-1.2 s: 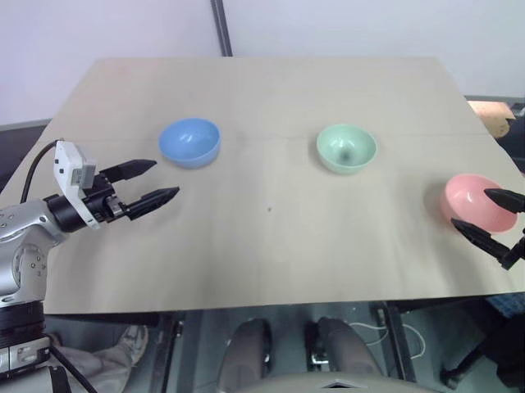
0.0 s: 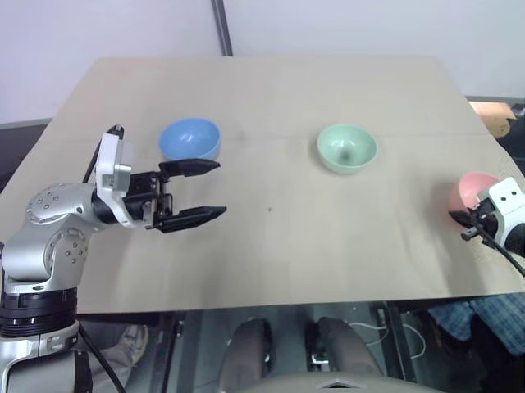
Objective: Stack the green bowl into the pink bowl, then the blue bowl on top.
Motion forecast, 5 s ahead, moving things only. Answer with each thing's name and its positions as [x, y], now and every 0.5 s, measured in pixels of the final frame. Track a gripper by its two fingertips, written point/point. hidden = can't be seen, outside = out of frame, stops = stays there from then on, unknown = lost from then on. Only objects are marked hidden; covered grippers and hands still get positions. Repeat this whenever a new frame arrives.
pink bowl: [481, 200] [400, 194] [331, 198] [324, 198] [321, 198] [323, 198] [324, 197] [325, 196] [323, 199] [319, 198] [325, 198]
green bowl: [346, 149] [346, 149] [346, 149] [343, 148] [339, 154] [338, 170] [334, 184] [325, 196] [322, 204] [316, 199] [325, 198]
blue bowl: [189, 142] [189, 142] [189, 142] [186, 143] [183, 144] [186, 143] [189, 142] [189, 142] [188, 139] [214, 127] [288, 133]
left gripper: [221, 165]/[227, 209] [203, 158]/[217, 193] [194, 159]/[211, 191] [199, 159]/[213, 193] [200, 157]/[215, 190] [197, 156]/[217, 185] [191, 150]/[216, 176] [187, 140]/[211, 161] [194, 146]/[206, 159] [222, 143]/[232, 154] [286, 156]/[294, 168]
right gripper: [466, 206]/[448, 212] [386, 208]/[372, 215] [322, 200]/[312, 217] [339, 165]/[331, 193] [365, 155]/[358, 180] [356, 181]/[349, 201] [348, 191]/[340, 211] [352, 162]/[340, 193] [367, 167]/[351, 196] [384, 162]/[361, 194] [411, 158]/[377, 192]

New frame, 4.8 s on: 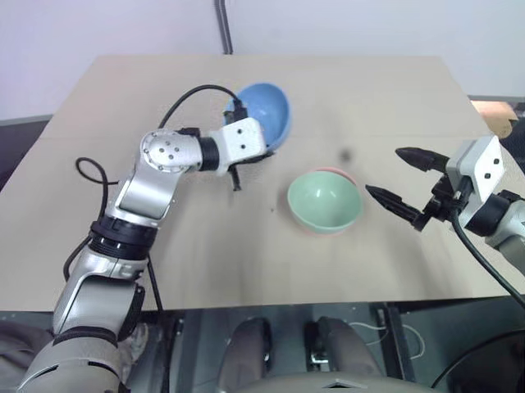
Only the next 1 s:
blue bowl: [258, 118] [333, 155] [326, 183]
left gripper: [262, 142]/[275, 152] [322, 177]/[324, 191] [322, 113]/[323, 142]
right gripper: [395, 151]/[365, 186] [435, 170]/[395, 202] [424, 174]/[386, 205]

